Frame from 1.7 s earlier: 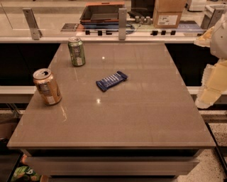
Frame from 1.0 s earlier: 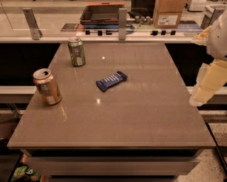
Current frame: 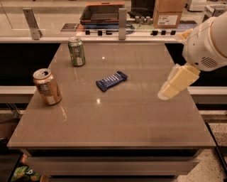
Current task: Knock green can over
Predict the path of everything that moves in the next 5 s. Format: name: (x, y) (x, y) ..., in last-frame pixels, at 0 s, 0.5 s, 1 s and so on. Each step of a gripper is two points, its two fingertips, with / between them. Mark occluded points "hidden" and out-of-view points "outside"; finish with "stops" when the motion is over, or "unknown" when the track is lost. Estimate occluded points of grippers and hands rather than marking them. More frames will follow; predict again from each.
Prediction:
robot gripper: (161, 97)/(175, 37) (141, 95)/(162, 41) (127, 88)/(152, 41) (115, 79)/(143, 37) (103, 70)/(134, 34) (95, 73)/(126, 39) (86, 77)/(118, 44) (80, 78)/(112, 47) (77, 76)/(108, 47) (74, 73)/(105, 47) (72, 69)/(102, 44)

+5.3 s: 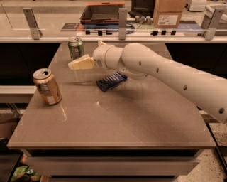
green soda can: (77, 52) (77, 52) (77, 52) (77, 52) (73, 53) (70, 53) (39, 42) hidden (18, 112) hidden hidden
robot gripper: (70, 66)/(100, 42) (67, 64)/(95, 41) (64, 63)/(93, 41) (63, 62)/(89, 43) (66, 57)/(78, 47) (67, 55)/(76, 47) (71, 52)/(73, 50) (71, 52)/(73, 50) (70, 52)/(72, 50) (61, 63)/(83, 45) (58, 66)/(86, 43)

